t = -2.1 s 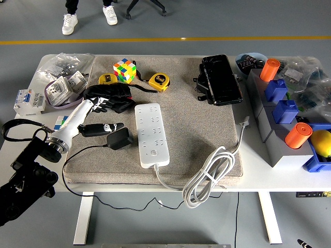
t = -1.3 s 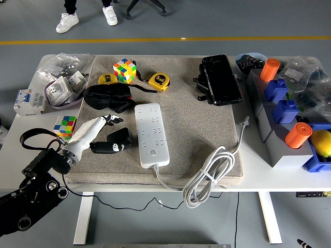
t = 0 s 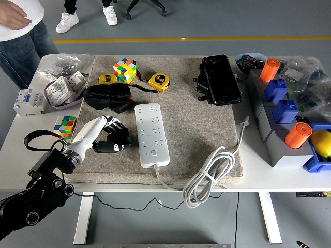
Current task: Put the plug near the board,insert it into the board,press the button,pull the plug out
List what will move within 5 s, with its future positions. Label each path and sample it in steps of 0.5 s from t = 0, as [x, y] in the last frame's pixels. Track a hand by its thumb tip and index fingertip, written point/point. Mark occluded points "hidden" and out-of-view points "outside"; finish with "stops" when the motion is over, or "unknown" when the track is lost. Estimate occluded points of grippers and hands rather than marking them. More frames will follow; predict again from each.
black power adapter plug: [120, 138] [120, 138] [121, 135] [126, 127] [134, 127] [134, 128] [134, 129] [133, 130] stops
left robot hand: [129, 145]/[125, 129] [132, 143]/[126, 127] [133, 140]/[127, 124] [136, 131]/[131, 115] [144, 132]/[140, 114] [144, 133]/[141, 115] [144, 134]/[141, 116] [143, 136]/[140, 118] stops
human hand: [26, 15]/[32, 21] [38, 26]/[43, 33] [59, 25]/[65, 33] [102, 34]/[111, 46] [136, 78]/[146, 91] [147, 90]/[156, 107] stops

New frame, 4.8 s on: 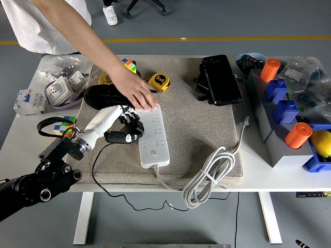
left robot hand: [142, 135]/[139, 119] [141, 136]/[138, 119] [139, 138]/[137, 119] [138, 141]/[137, 119] [142, 131]/[138, 104] [131, 112]/[123, 95] [138, 131]/[130, 112] [141, 135]/[134, 118] [145, 138]/[141, 125] [150, 140]/[145, 124] [155, 139]/[150, 123]

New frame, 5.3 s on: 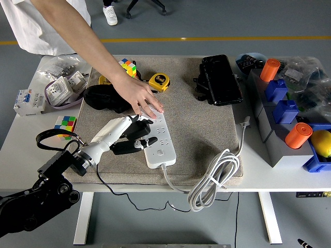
left robot hand: [157, 138]/[153, 122] [159, 139]/[156, 123] [162, 140]/[159, 125] [166, 139]/[162, 125] [162, 126]/[158, 113] [155, 131]/[156, 114] [150, 159]/[161, 132] [148, 170]/[162, 144] [150, 174]/[164, 150] stops

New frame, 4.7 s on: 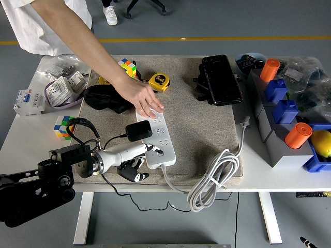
left robot hand: [149, 175]/[163, 152] [149, 175]/[163, 152] [152, 158]/[164, 136] [152, 128]/[153, 102] [151, 119]/[146, 98] [156, 128]/[152, 109] [154, 146]/[159, 127] [151, 161]/[162, 142] [152, 166]/[164, 149] [151, 168]/[163, 151] [150, 171]/[163, 154]

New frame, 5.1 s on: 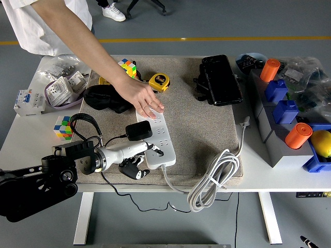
black power adapter plug: [139, 131] [139, 131] [139, 131] [139, 131] [139, 131] [139, 131] [139, 131] [137, 126] [119, 125] [107, 131] [106, 132]
left robot hand: [149, 171]/[163, 154] [151, 145]/[159, 122] [153, 131]/[147, 109] [151, 136]/[144, 114] [151, 139]/[143, 120] [150, 137]/[146, 121] [150, 136]/[146, 120] [148, 131]/[145, 115] [131, 128]/[126, 112] [117, 134]/[112, 118] [117, 135]/[112, 117]
human hand: [154, 95]/[163, 112] [154, 95]/[163, 112] [154, 95]/[163, 112] [154, 95]/[163, 112] [154, 95]/[163, 112] [154, 95]/[163, 112] [154, 95]/[163, 112] [154, 95]/[163, 112] [153, 95]/[162, 112] [40, 25]/[47, 33] [70, 5]/[73, 9]

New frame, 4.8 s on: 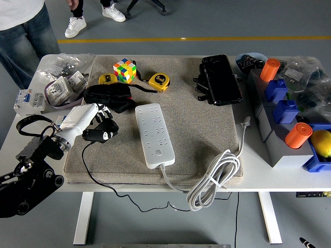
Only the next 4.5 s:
left robot hand: [117, 133]/[112, 117] [116, 136]/[112, 117] [117, 115]/[105, 95] [83, 96]/[70, 84] [54, 80]/[41, 75] [52, 81]/[40, 77] [50, 82]/[40, 79] [49, 85]/[39, 82] [48, 86]/[38, 83] [47, 80]/[38, 77]

